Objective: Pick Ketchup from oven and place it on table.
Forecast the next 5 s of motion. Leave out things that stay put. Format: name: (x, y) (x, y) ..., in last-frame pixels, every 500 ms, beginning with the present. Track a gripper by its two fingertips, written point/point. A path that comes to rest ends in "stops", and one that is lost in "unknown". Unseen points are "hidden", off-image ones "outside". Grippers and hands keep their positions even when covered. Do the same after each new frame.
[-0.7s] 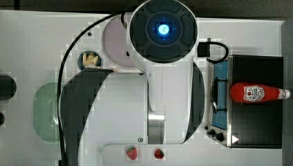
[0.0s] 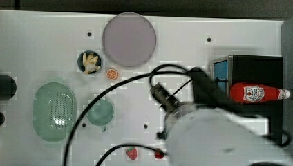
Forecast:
red ketchup bottle: (258, 93) (258, 93) (258, 93) (257, 93) (259, 94) (265, 98) (266, 93) (244, 68) (219, 40) hidden (154, 75)
gripper: (190, 124)/(164, 96) (239, 114)/(227, 85) (271, 120)/(266, 92) (270, 105)/(270, 79) (253, 109)/(252, 86) (257, 107)/(258, 90) (258, 105)/(258, 88) (256, 96)/(252, 76) (211, 71)/(199, 51) (164, 82)/(149, 69) (153, 99)/(142, 89)

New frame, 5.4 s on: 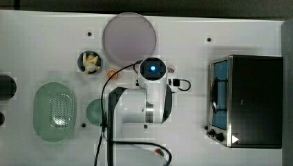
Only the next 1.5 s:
red ketchup bottle: (159, 80) (159, 84) (160, 87) (160, 91)
gripper: (158, 101)/(147, 90) (162, 105)/(148, 92) (165, 100)/(150, 85) (184, 65)/(160, 39)

